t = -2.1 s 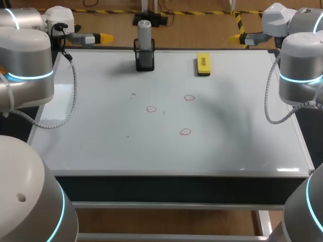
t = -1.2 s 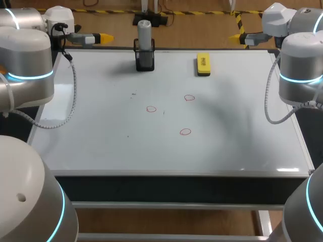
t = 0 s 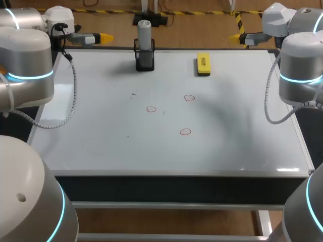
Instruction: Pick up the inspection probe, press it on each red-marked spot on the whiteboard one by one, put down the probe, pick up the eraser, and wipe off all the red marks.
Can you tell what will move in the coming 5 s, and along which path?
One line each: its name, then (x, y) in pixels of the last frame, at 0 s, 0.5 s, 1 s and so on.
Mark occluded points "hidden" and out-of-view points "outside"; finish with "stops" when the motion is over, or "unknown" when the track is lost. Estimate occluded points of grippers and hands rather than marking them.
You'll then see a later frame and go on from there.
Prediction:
robot's left gripper: (95, 32) (95, 32) (100, 32) (112, 32) (126, 33) (136, 33) (149, 32) (153, 30) (154, 30) (153, 32) (151, 31)

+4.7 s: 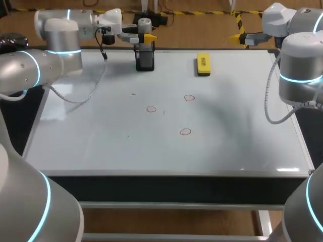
grey cylindrical inspection probe: (145, 42) (144, 39) (142, 28) (127, 30) (112, 33) (99, 37) (94, 46) stops
robot's left gripper: (152, 32) (150, 28) (149, 17) (147, 4) (120, 9) (105, 25) (99, 35) stops
robot's right gripper: (245, 27) (245, 27) (245, 27) (245, 27) (245, 27) (245, 27) (245, 27) (245, 27) (232, 36) (226, 45) (210, 53)

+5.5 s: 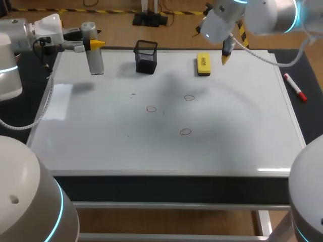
yellow whiteboard eraser: (203, 65) (203, 65) (203, 65) (203, 65) (203, 65) (204, 65) (208, 64) (215, 63) (230, 69) (246, 75) (261, 82)
robot's right gripper: (209, 50) (208, 56) (208, 61) (206, 62) (203, 63) (205, 63) (206, 63) (216, 62) (240, 70) (257, 77) (263, 80)

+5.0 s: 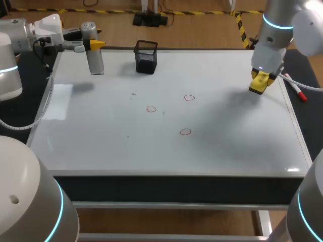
grey cylindrical inspection probe: (93, 48) (112, 57) (131, 65) (143, 74) (145, 83) (147, 85) (148, 86) (146, 83) (126, 62) (103, 50) (92, 47)
robot's left gripper: (98, 36) (113, 35) (141, 52) (149, 64) (153, 73) (155, 76) (156, 76) (154, 73) (133, 49) (109, 38) (97, 34)

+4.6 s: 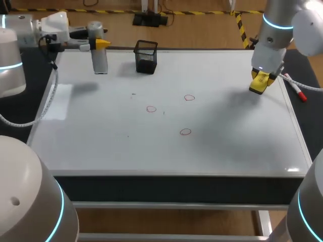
grey cylindrical inspection probe: (98, 48) (91, 47) stops
yellow whiteboard eraser: (261, 82) (261, 82) (246, 78) (201, 89) (167, 97) (145, 102) (142, 104) (150, 103) (161, 101) (160, 102) (150, 104)
robot's left gripper: (105, 36) (96, 35) stops
robot's right gripper: (263, 80) (263, 80) (248, 76) (199, 88) (166, 96) (144, 101) (142, 104) (150, 102) (164, 100) (165, 95) (149, 101)

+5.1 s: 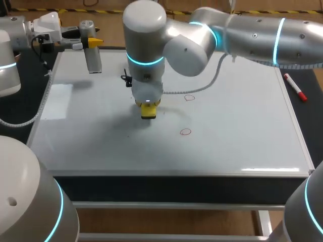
grey cylindrical inspection probe: (91, 47) (91, 47) (91, 47) (91, 47) (91, 47) (91, 47) (91, 47) (91, 47) (101, 51) (136, 59) (156, 63)
yellow whiteboard eraser: (148, 105) (148, 110) (155, 109) (170, 98) (185, 86) (217, 83) (250, 80) (253, 81) stops
robot's left gripper: (96, 34) (96, 34) (96, 34) (96, 34) (96, 34) (96, 34) (96, 34) (96, 34) (107, 39) (143, 49) (176, 54)
robot's right gripper: (149, 104) (148, 109) (157, 109) (166, 105) (186, 85) (222, 77) (251, 79) (255, 80) stops

